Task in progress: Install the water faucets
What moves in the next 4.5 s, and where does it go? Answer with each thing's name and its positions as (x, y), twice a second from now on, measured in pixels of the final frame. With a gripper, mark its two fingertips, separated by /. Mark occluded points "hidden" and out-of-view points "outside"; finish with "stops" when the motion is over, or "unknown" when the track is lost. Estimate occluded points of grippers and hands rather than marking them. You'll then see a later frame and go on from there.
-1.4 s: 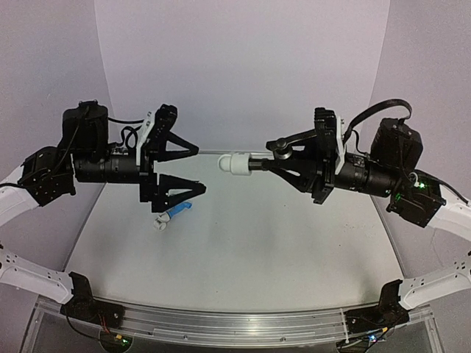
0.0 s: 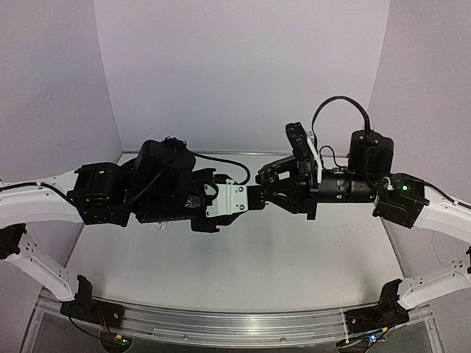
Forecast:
dark metal faucet with white elbow fitting: (254, 185) (238, 179) (217, 171) (210, 191) hidden hidden (210, 213) stops
robot's left gripper: (245, 193)/(246, 211) (238, 194)/(240, 213) (199, 162)/(208, 171) (202, 201)/(212, 205) (204, 217)/(214, 221) (207, 218)/(216, 221) (203, 215)/(225, 221) (202, 182)/(231, 189) (148, 150)/(172, 144) (132, 187)/(157, 180)
robot's right gripper: (256, 206)/(254, 196) (264, 208)/(262, 177) (292, 196)/(294, 164) (294, 175)/(308, 147) (295, 177)/(310, 147) (295, 178)/(309, 148) (294, 179)/(308, 148) (291, 171)/(306, 143) (268, 140)/(288, 125) (298, 156)/(316, 151)

